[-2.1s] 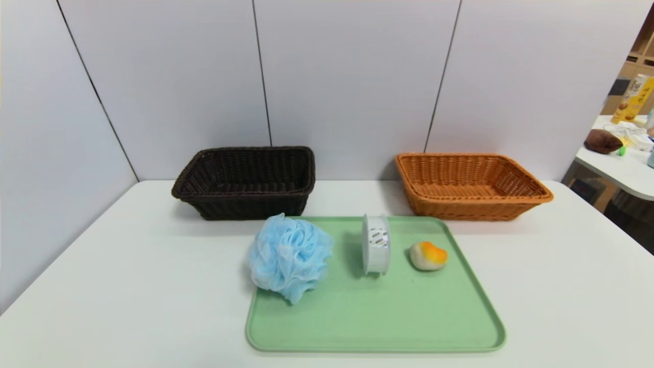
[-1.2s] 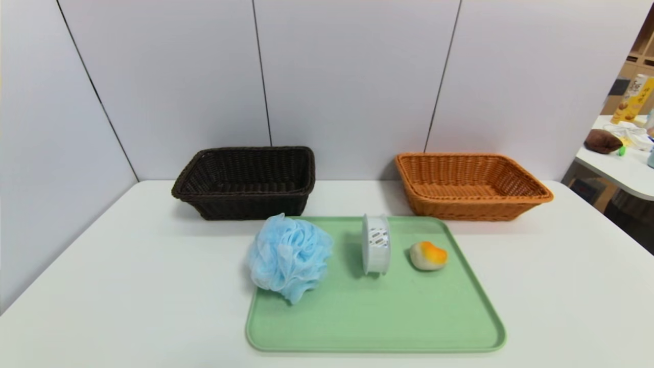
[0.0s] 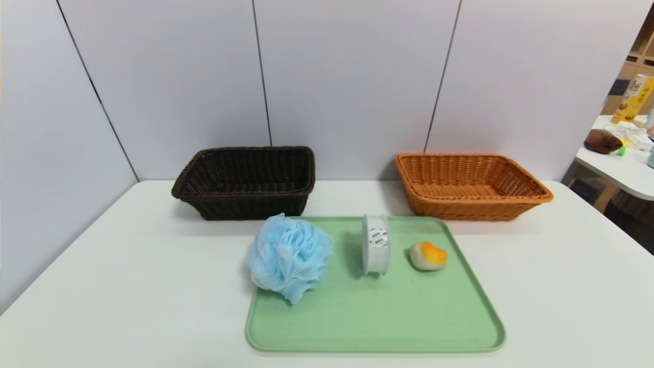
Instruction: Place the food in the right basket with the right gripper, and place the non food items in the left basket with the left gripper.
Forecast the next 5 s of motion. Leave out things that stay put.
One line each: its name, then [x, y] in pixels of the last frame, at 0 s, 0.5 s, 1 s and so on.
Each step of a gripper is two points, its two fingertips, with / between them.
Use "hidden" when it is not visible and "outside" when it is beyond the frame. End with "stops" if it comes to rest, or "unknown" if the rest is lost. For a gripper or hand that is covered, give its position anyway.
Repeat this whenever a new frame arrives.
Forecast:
robot's left gripper: outside outside [40, 293]/[42, 293] [92, 262]/[94, 263] [120, 249]/[121, 249] [153, 249]/[154, 249] [228, 243]/[229, 244] [282, 242]/[283, 243] [298, 238]/[299, 238] [302, 229]/[303, 230] [300, 231]/[301, 231]
robot's right gripper: outside outside [602, 262]/outside [552, 248]/[602, 241] [541, 242]/[590, 233] [528, 249]/[567, 241] [501, 255]/[534, 243] [493, 260]/[526, 247] stops

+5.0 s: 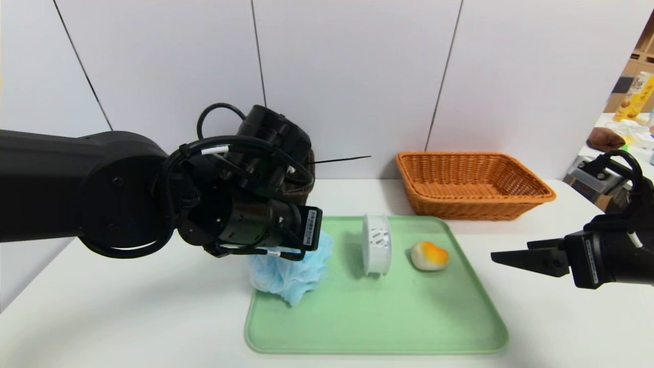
robot's left gripper: [300, 231]/[301, 231] [298, 226]/[300, 226] [298, 226]/[299, 226] [297, 225]/[298, 225] [297, 224]/[298, 224] [284, 224]/[306, 228] [272, 222]/[316, 228] [261, 220]/[313, 228] [256, 236]/[309, 247] [264, 247]/[314, 258] [271, 251]/[308, 259]

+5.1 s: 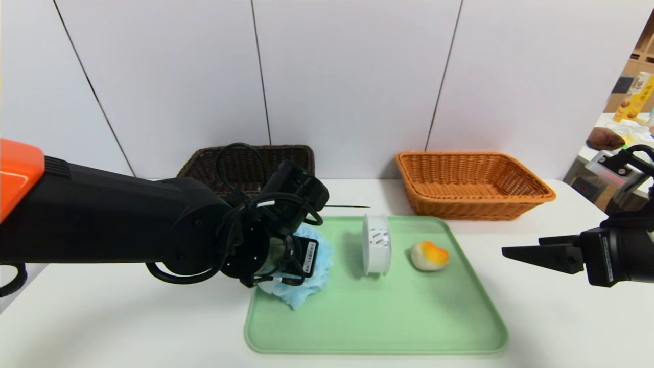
blue bath pouf: [292, 264] [291, 263] [273, 220] [252, 174] [234, 136] [226, 153] [218, 171] [219, 171] [225, 177] stops
robot's left gripper: [273, 251]/[306, 258] [280, 249]/[297, 252] [268, 222]/[281, 224] [237, 152]/[249, 153] [225, 125]/[236, 126] [213, 151]/[223, 151] [212, 163]/[221, 163] [212, 163]/[221, 163] [202, 163]/[230, 163] [198, 154]/[237, 153] [222, 144]/[270, 146]
robot's right gripper: [505, 253]/[539, 242] [507, 253]/[541, 242] [509, 250]/[544, 240] [512, 250]/[547, 241] [515, 251]/[551, 242] [517, 254]/[553, 245] stops

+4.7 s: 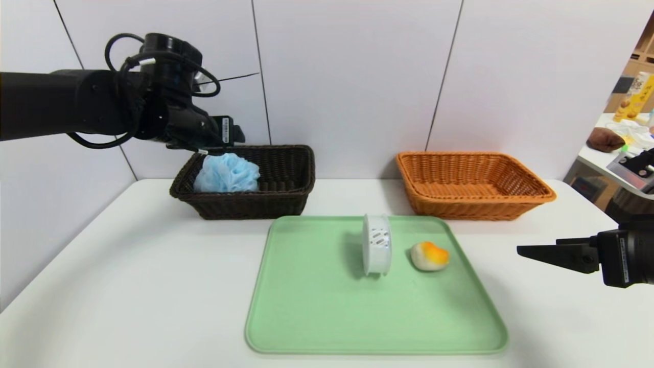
white plastic spool: [376, 244] [376, 244] [376, 244] [376, 244] [376, 244] [376, 244] [376, 244] [374, 242] [372, 239] [360, 225] [309, 172]
robot's left gripper: [200, 144]/[242, 142] [236, 159]/[287, 162] [286, 196]/[344, 211] [323, 206]/[383, 227] [340, 216]/[400, 234] [343, 220]/[404, 233] [341, 229]/[397, 241] [338, 234]/[389, 245] [354, 239]/[371, 243] [349, 221]/[364, 224] [288, 156]/[304, 157]
robot's right gripper: [519, 252]/[556, 244] [522, 257]/[559, 249] [523, 263]/[559, 254] [523, 264]/[560, 257] [524, 263]/[561, 257] [526, 264]/[564, 258] [528, 264]/[566, 259] [529, 264]/[568, 259] stops

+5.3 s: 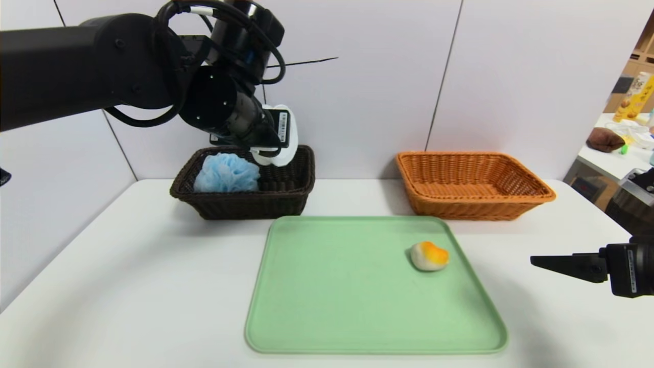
white plastic spool: [275, 136] [270, 149] [266, 161] [269, 162] [270, 162] [270, 162] [271, 166] [272, 172] [273, 178] stops
robot's left gripper: [252, 139]/[267, 140] [245, 154]/[258, 154] [251, 164]/[264, 165] [254, 165]/[267, 166] [255, 163]/[267, 164] [255, 163]/[267, 164] [255, 163]/[267, 163] [246, 162]/[274, 162] [236, 153]/[276, 153] [229, 161]/[281, 161] [225, 211]/[285, 218]
robot's right gripper: [533, 262]/[572, 258] [533, 260]/[572, 256] [533, 260]/[572, 255] [533, 260]/[572, 256] [533, 261]/[572, 256] [533, 261]/[573, 257] [534, 261]/[573, 257] [534, 261]/[574, 257] [537, 259]/[577, 255] [540, 258]/[580, 254] [522, 253]/[558, 241]

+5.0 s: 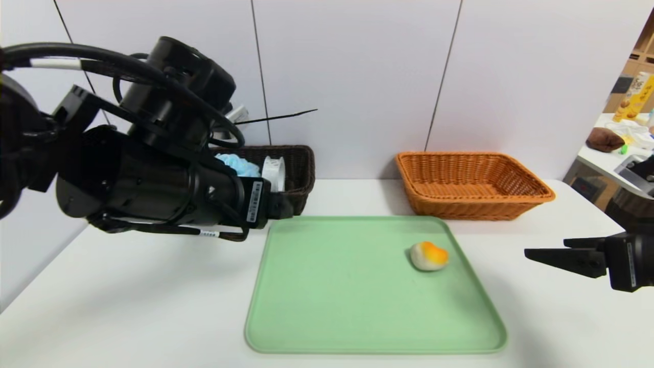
white and orange bun: [429, 256] [429, 256] [429, 256] [429, 256] [429, 256] [429, 256] [429, 249] [448, 195] [467, 142] [468, 157] [468, 170]
robot's left gripper: [225, 211]/[285, 218] [222, 220]/[283, 235] [223, 230]/[283, 249] [225, 232]/[285, 251] [231, 228]/[291, 246] [232, 228]/[291, 246] [232, 228]/[291, 246] [231, 227]/[291, 245] [232, 225]/[291, 243] stops
robot's right gripper: [522, 253]/[558, 241] [477, 249]/[507, 231] [437, 256]/[462, 232] [426, 259]/[451, 232] [418, 267]/[442, 240] [420, 264]/[433, 248] [427, 254]/[427, 253] [434, 222]/[435, 221] [470, 136]/[471, 135] [471, 146]/[473, 146] [469, 172]/[470, 172]

